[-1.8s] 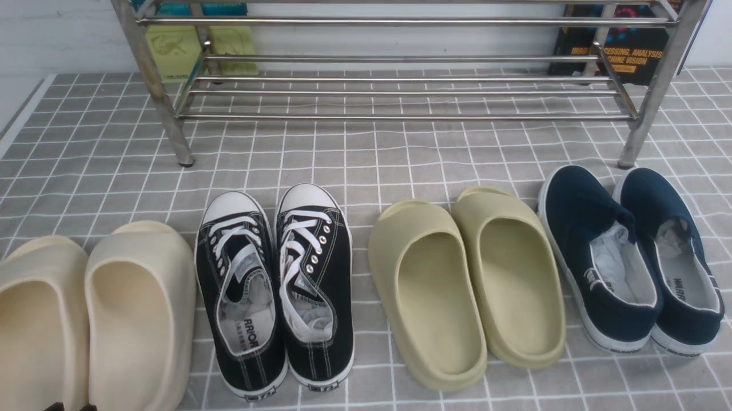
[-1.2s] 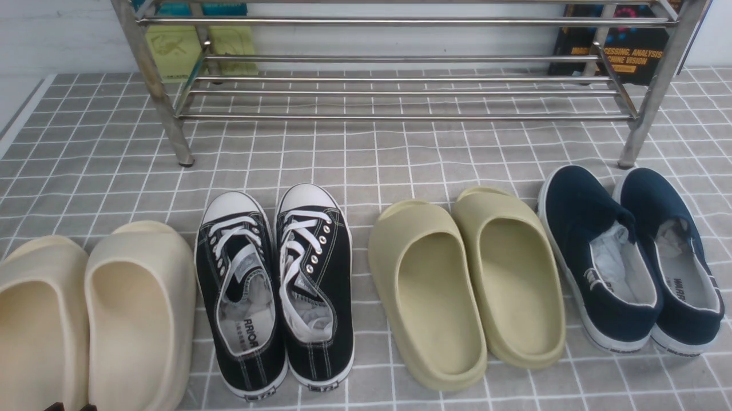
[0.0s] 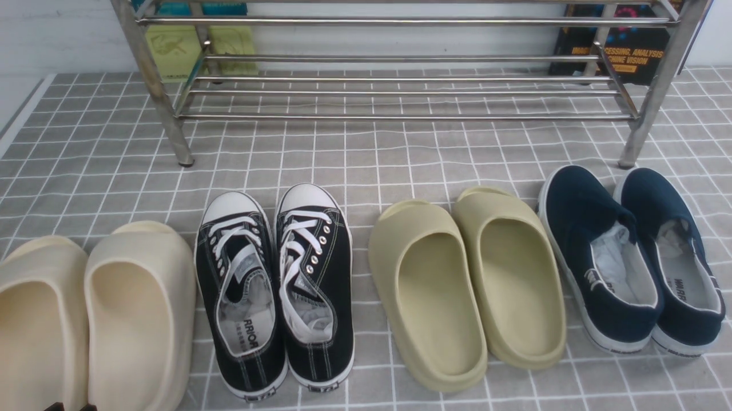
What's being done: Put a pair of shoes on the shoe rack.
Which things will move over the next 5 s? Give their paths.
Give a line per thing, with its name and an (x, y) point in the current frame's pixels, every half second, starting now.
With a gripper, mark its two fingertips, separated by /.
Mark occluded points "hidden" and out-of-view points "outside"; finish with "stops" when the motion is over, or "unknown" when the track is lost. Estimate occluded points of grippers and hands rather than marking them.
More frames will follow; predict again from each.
navy slip-on shoe: (598, 258) (598, 258) (598, 258) (601, 257) (595, 219) (554, 140) (511, 103) (506, 97) (503, 93) stops
robot's right gripper: outside outside (669, 260)/(679, 259) (575, 292)/(597, 285) (594, 255)/(599, 254) (538, 145)/(543, 144) (493, 118)/(496, 117) (493, 119)/(497, 118) (488, 114)/(512, 104) (517, 56)/(565, 38) (662, 73)/(730, 51)

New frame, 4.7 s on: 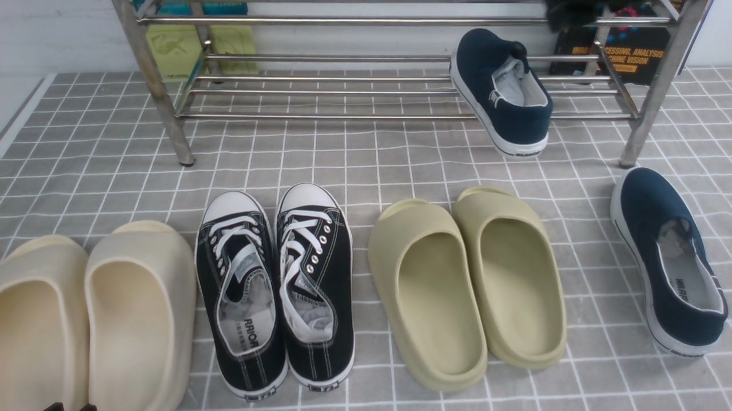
navy slip-on shoe: (502, 91) (502, 91) (502, 91) (502, 91) (502, 91) (503, 92) (503, 92) (500, 92) (498, 91) (488, 85) (484, 84)
navy slip-on shoe: (670, 260) (671, 260) (673, 259) (659, 215) (607, 120) (576, 85) (572, 84) stops
robot's right gripper: (552, 19)/(606, 0) (687, 207)/outside (652, 294)/(673, 292) (666, 225)/(669, 224) (594, 129)/(597, 128) (560, 107)/(562, 106) (557, 109)/(588, 97) (571, 76)/(617, 64) (571, 159)/(571, 159) (512, 133)/(512, 133) (505, 125)/(521, 125)

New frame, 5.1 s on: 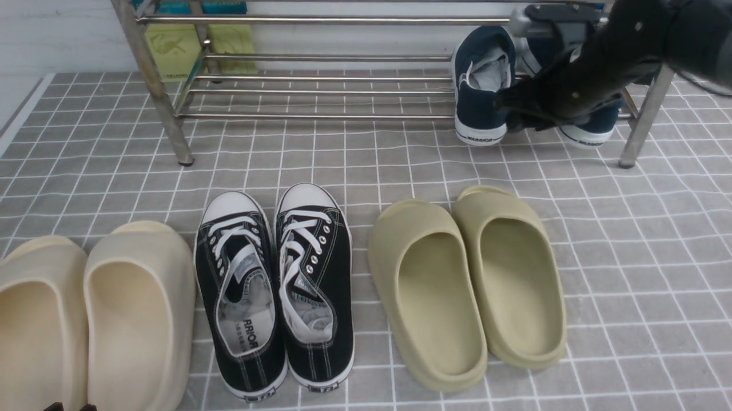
navy slip-on shoe: (484, 85) (484, 85) (484, 85) (486, 85) (487, 85) (490, 84) (493, 83) (497, 83) (500, 85) stops
robot's right gripper: (508, 125)/(531, 124) (591, 100)/(618, 92) (621, 148)/(621, 148) (564, 151)/(564, 151) (512, 160)/(526, 157) (463, 116)/(499, 97) (484, 105)/(493, 98) (511, 102)/(520, 94) (513, 98)/(538, 80) outside (617, 180)/(617, 180)

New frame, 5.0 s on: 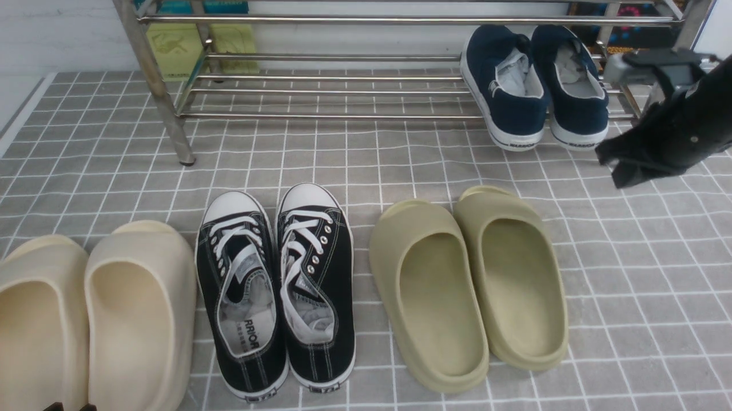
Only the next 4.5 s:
robot's right gripper: (618, 178)/(618, 178) (717, 66)/(718, 66) outside outside outside outside outside outside stops

